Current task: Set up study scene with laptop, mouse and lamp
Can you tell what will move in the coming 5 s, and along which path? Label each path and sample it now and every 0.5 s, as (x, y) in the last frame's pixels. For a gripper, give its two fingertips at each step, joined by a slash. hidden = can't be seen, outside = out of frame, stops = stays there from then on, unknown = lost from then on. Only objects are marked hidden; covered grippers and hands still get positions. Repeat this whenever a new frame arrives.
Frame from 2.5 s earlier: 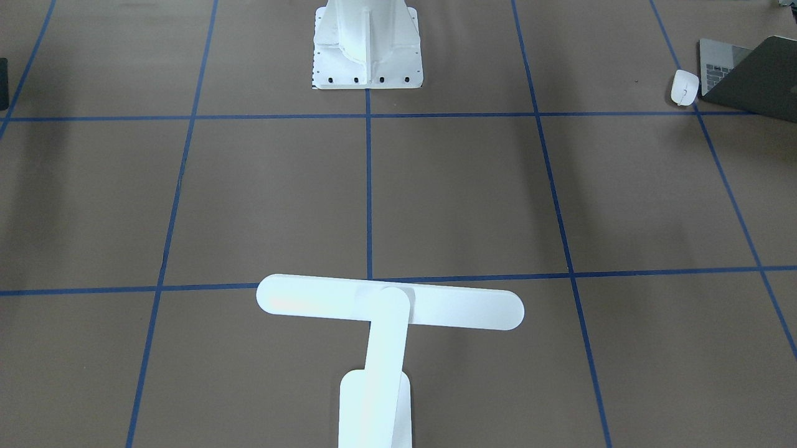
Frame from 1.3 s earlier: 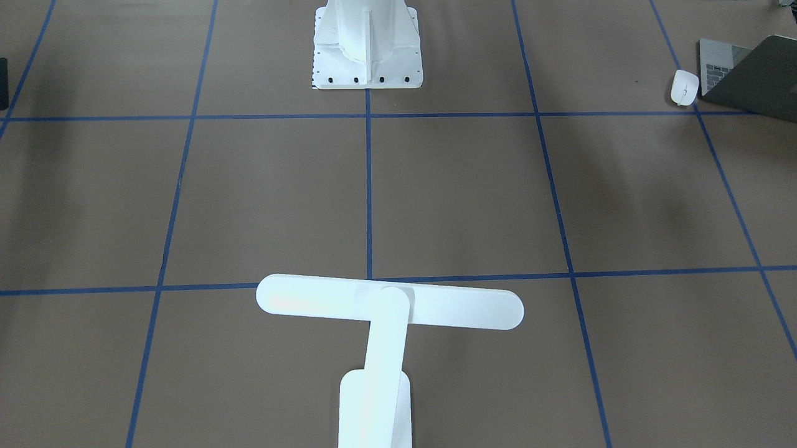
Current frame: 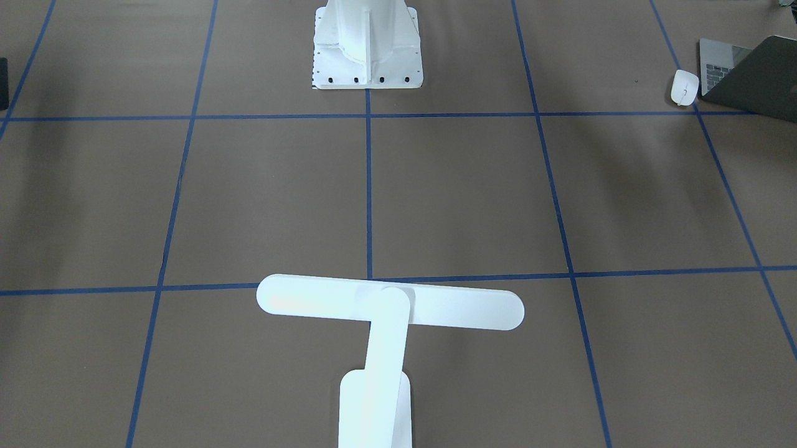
gray laptop: (758, 77) (762, 76) (765, 75) (772, 79) (778, 89) (716, 119) (654, 149) (579, 156) (486, 161) (403, 193) (380, 229)
robot's left gripper: outside outside outside outside outside outside (737, 137)/(736, 140) (568, 126)/(568, 129) (450, 136)/(449, 138) (393, 171)/(393, 174) (364, 226)/(363, 228)

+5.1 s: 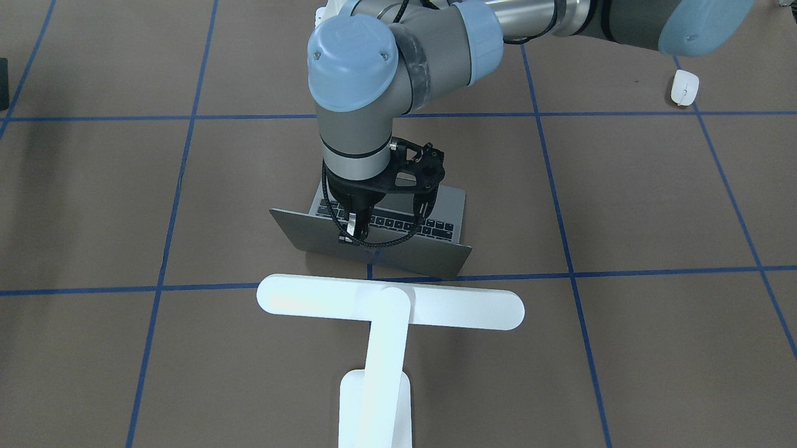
gray laptop: (377, 233) (382, 252) (387, 271) (388, 280) stops
white desk lamp: (386, 340) (393, 341) (400, 343) (401, 345) (400, 346) (403, 343) stops
robot's left gripper: (363, 231)/(362, 233) (371, 262)/(370, 265) (382, 291)/(382, 294) (386, 299)/(386, 303) (381, 256)/(376, 304) (405, 184)/(399, 230) (475, 129)/(461, 166) (552, 113)/(519, 137) (631, 124)/(583, 136) (728, 137)/(674, 136) (746, 141)/(691, 136)

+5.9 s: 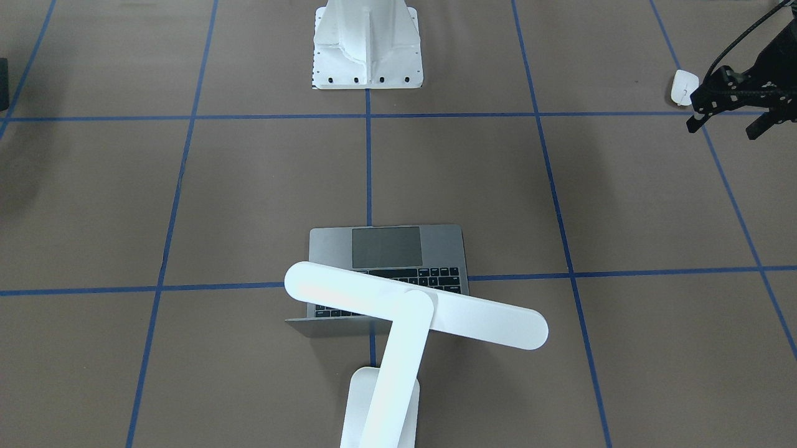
robot's left gripper: (748, 135)/(692, 129) (749, 129)/(692, 121) (747, 117)/(689, 108) (746, 106)/(687, 97) (746, 101)/(687, 91) (746, 97)/(686, 87) (745, 95)/(685, 84) (746, 90)/(686, 79) (745, 86)/(685, 75) (745, 81)/(685, 70) (744, 78)/(684, 66)
robot's right gripper: (1, 95)/outside outside outside outside outside outside outside outside outside outside outside

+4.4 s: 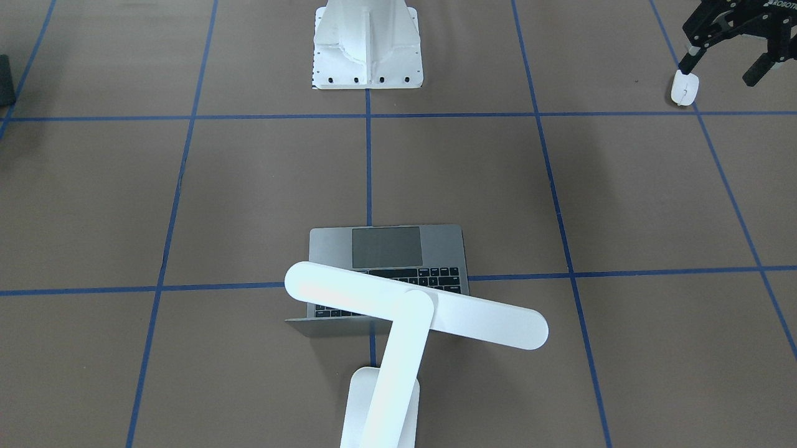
black mouse pad: (5, 81) (6, 79) (7, 77) (8, 74) (9, 70) (10, 70) (13, 71) (24, 88) (38, 118) (59, 168) (80, 218)
robot's right gripper: outside outside (2, 66)/outside (9, 66)/(6, 97) (11, 77)/(11, 84) (13, 81)/(13, 81) (35, 80)/(35, 81) (47, 81)/(47, 82) (55, 108)/(55, 108) (76, 151)/(76, 152) (97, 207)/(97, 207)

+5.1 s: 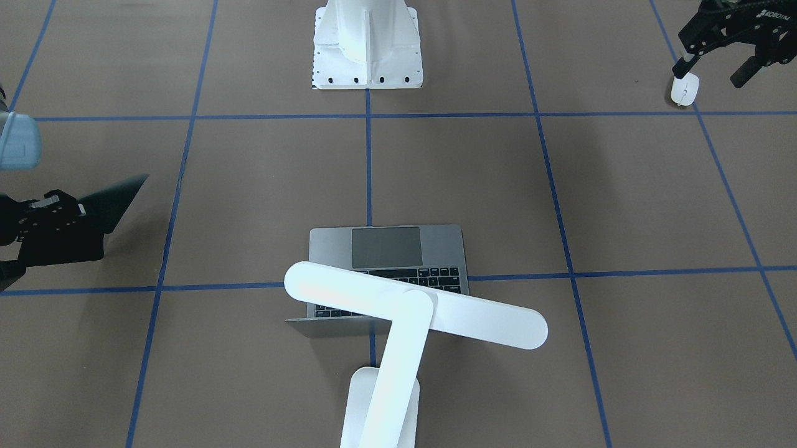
black mouse pad: (82, 224) (129, 232) (175, 239) (195, 248) (206, 258) (211, 268) (209, 280) (210, 291) (220, 302) (227, 310) (227, 310)
robot's left gripper: (733, 84)/(678, 75) (733, 84)/(678, 76) (734, 83)/(680, 75) (735, 84)/(680, 75) (735, 83)/(681, 75) (737, 81)/(682, 73) (741, 77)/(685, 68) (743, 75)/(688, 66) (746, 70)/(691, 62) (747, 70)/(692, 63) (748, 75)/(694, 69)
robot's right gripper: (101, 211)/(100, 212) (146, 228)/(146, 229) (175, 243)/(175, 243) (195, 262)/(195, 262) (211, 267)/(210, 267) (221, 272)/(221, 272) (235, 275)/(220, 276) (244, 279)/(205, 286) (239, 285)/(199, 293) (195, 296)/(156, 306) (115, 309)/(69, 318)

